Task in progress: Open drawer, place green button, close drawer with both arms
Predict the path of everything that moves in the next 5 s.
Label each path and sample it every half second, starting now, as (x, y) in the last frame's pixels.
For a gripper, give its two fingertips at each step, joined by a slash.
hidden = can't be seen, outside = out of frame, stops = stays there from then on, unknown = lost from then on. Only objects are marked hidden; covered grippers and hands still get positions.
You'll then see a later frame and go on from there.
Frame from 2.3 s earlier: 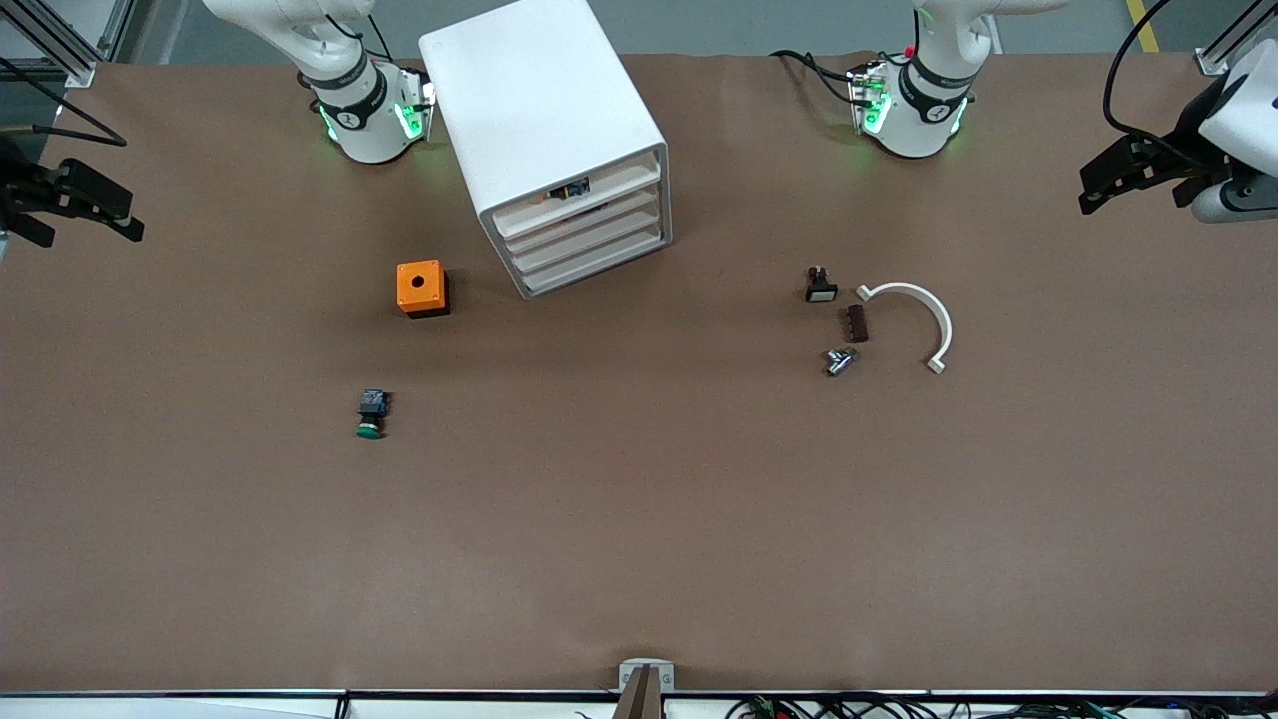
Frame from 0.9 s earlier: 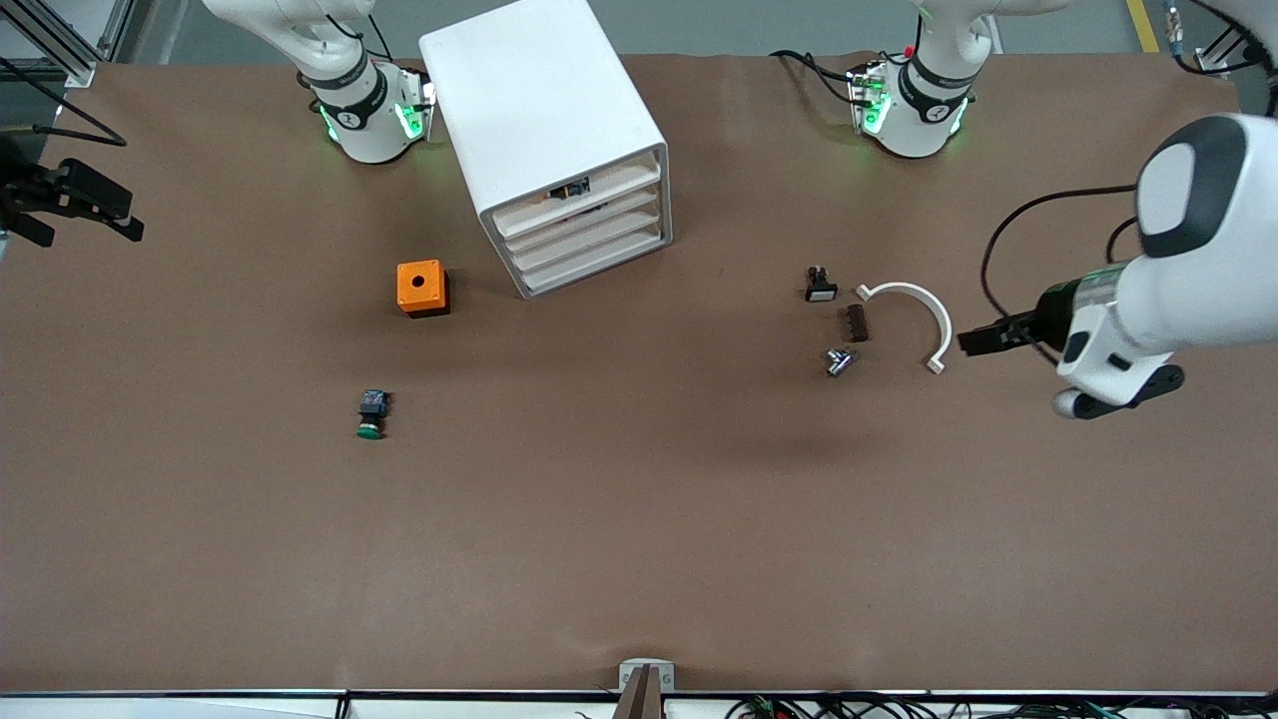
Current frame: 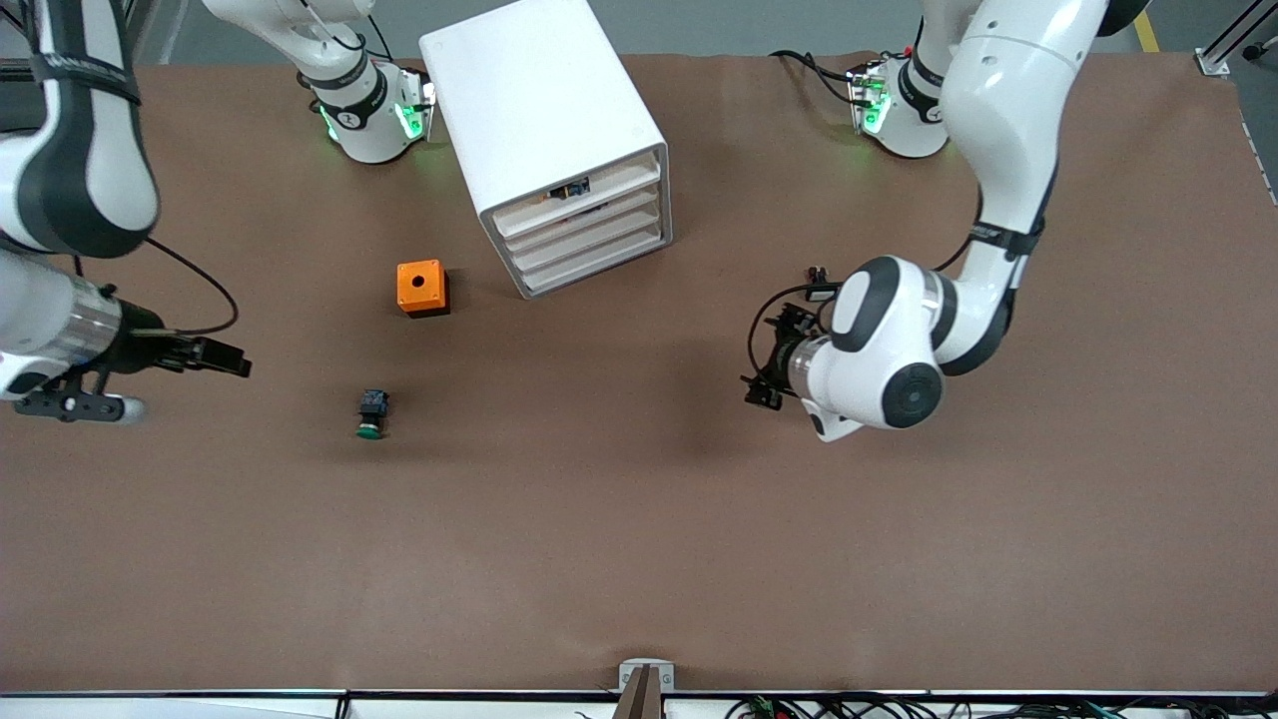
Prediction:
green button: (373, 413) (373, 413) (373, 413) (373, 413) (373, 412) (367, 397) (397, 359) (500, 326) (585, 306) (610, 304) (611, 304)
white drawer: (563, 178) (563, 178) (563, 178) (563, 178) (563, 178) (571, 195) (593, 246) (607, 276) stops
robot's left gripper: (744, 376)/(764, 323) (677, 334)/(684, 282) (630, 281)/(625, 252) (611, 251)/(605, 231) (607, 239)/(602, 225) (605, 234)/(603, 229) (637, 294)/(636, 290) (652, 337)/(649, 305) (721, 402)/(712, 353) (779, 443)/(777, 385) (801, 457)/(815, 398)
robot's right gripper: (187, 367)/(247, 371) (284, 398)/(336, 404) (347, 403)/(395, 411) (348, 402)/(396, 409) (364, 404)/(387, 408) (357, 387)/(379, 393) (403, 336)/(424, 351) (507, 304)/(523, 323) (588, 292)/(601, 311) (612, 283)/(629, 309) (564, 286)/(604, 325)

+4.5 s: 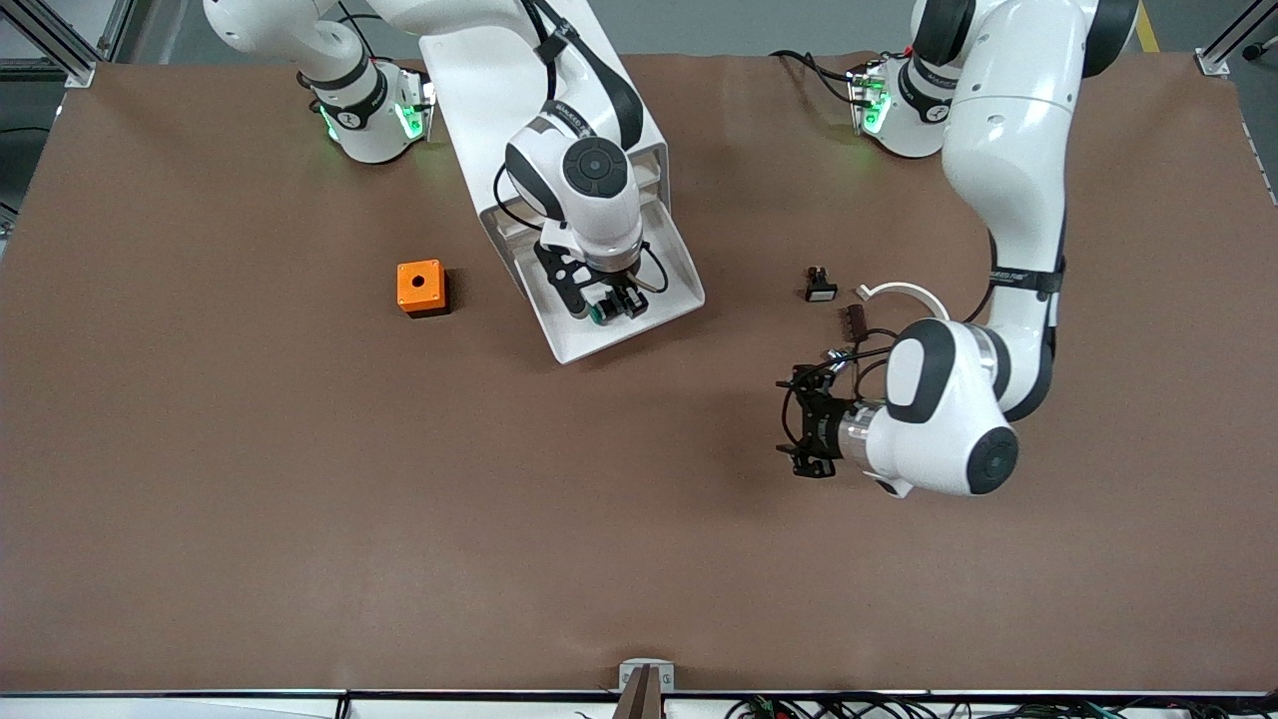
white drawer: (607, 276) (607, 276) (607, 276) (605, 270) (590, 237) (568, 190) (563, 178) stops
robot's left gripper: (781, 445)/(780, 386) (801, 457)/(815, 399) (728, 430)/(762, 384) (642, 376)/(683, 343) (604, 323)/(646, 296) (581, 284)/(620, 255) (580, 278)/(617, 247) (615, 335)/(651, 298) (704, 396)/(742, 352) (841, 390)/(890, 345) (1016, 323)/(1074, 287)
robot's right gripper: (612, 282)/(630, 310) (558, 287)/(600, 326) (359, 317)/(424, 335) (191, 314)/(263, 312) (149, 303)/(225, 294) (127, 304)/(205, 297) (99, 299)/(180, 293) (91, 297)/(172, 291) (47, 274)/(130, 271) (57, 251)/(139, 246) (56, 243)/(140, 237)

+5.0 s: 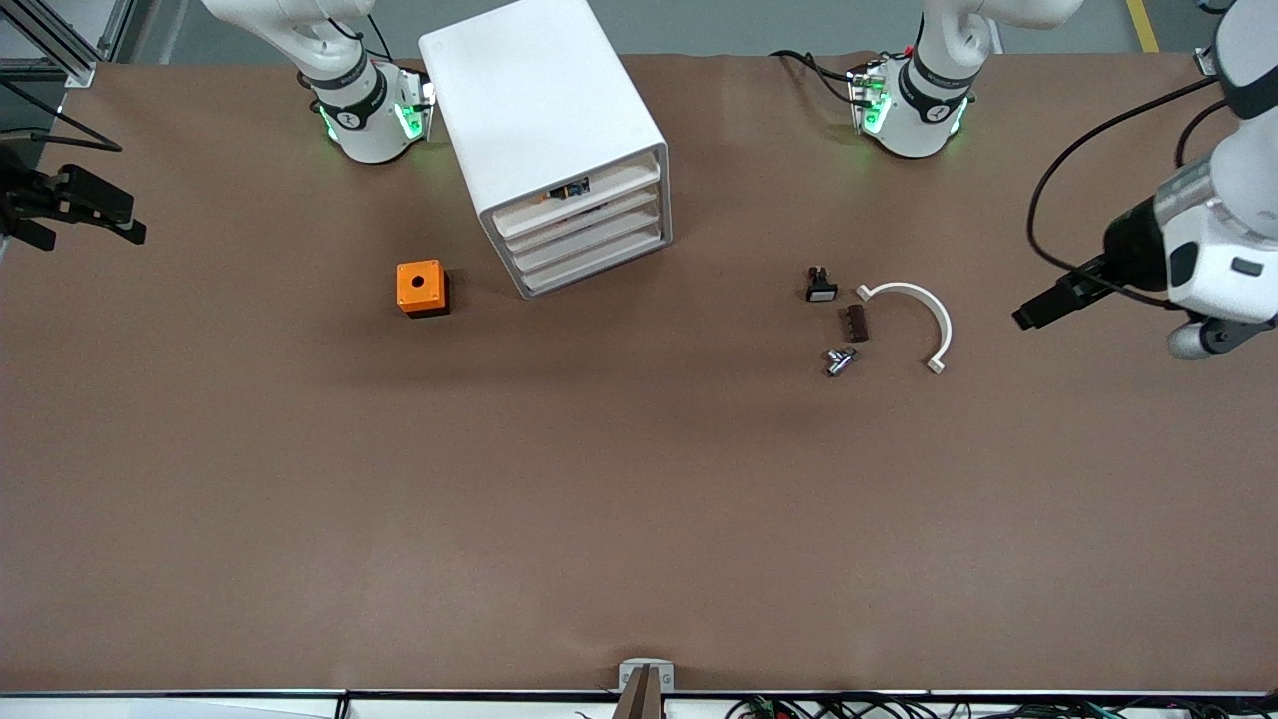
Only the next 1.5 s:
robot's left gripper: (1020, 321)/(1079, 286) (1078, 275)/(1151, 255) (1070, 232)/(1147, 217) (1071, 233)/(1152, 219)

